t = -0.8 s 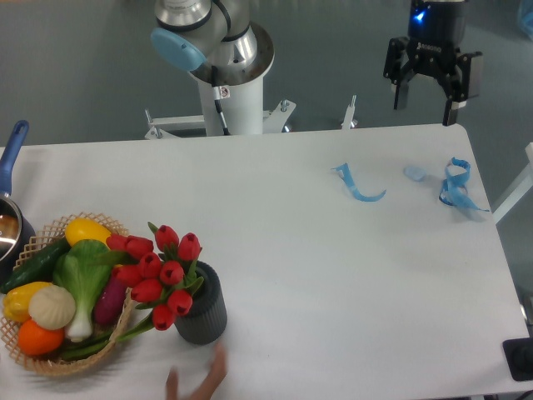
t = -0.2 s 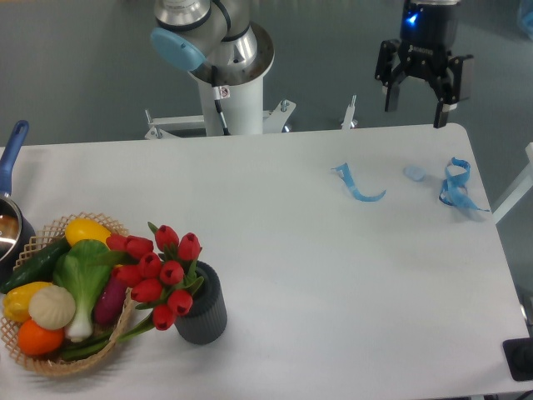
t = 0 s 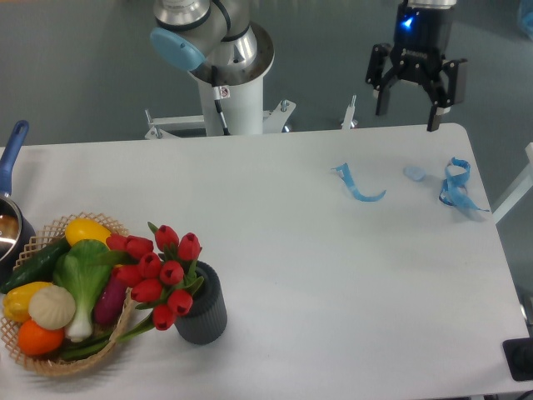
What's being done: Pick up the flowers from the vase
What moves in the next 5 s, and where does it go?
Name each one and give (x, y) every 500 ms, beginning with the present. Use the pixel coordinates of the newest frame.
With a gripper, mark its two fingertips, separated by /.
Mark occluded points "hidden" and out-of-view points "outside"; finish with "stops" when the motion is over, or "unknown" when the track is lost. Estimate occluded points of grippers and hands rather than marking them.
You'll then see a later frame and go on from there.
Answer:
red tulip bouquet: (158, 277) (158, 277) (158, 277) (158, 277) (158, 277) (158, 277) (158, 277) (156, 275) (152, 272) stops
gripper: (431, 127)/(383, 113) (379, 156)/(332, 137) (311, 193)/(264, 169) (253, 224)/(212, 190) (230, 265)/(194, 228) (217, 287)/(184, 247) (200, 291)/(170, 250) (190, 297)/(161, 255) (175, 293)/(156, 264) (172, 289)/(159, 272) (177, 294)/(161, 276)

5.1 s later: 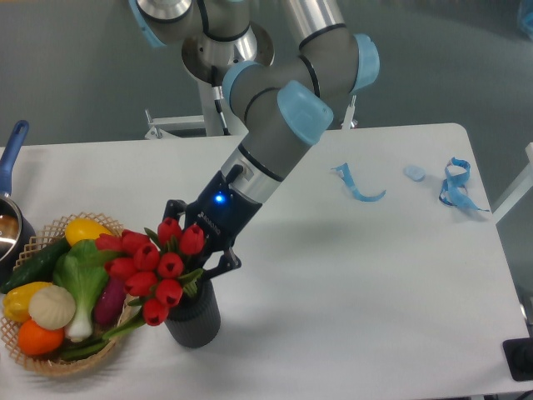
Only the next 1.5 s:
red tulip bouquet: (153, 271) (142, 252) (122, 202) (214, 184)
gripper: (176, 291)/(160, 273) (164, 272)/(145, 254) (135, 234)/(113, 214) (181, 216)/(155, 198)

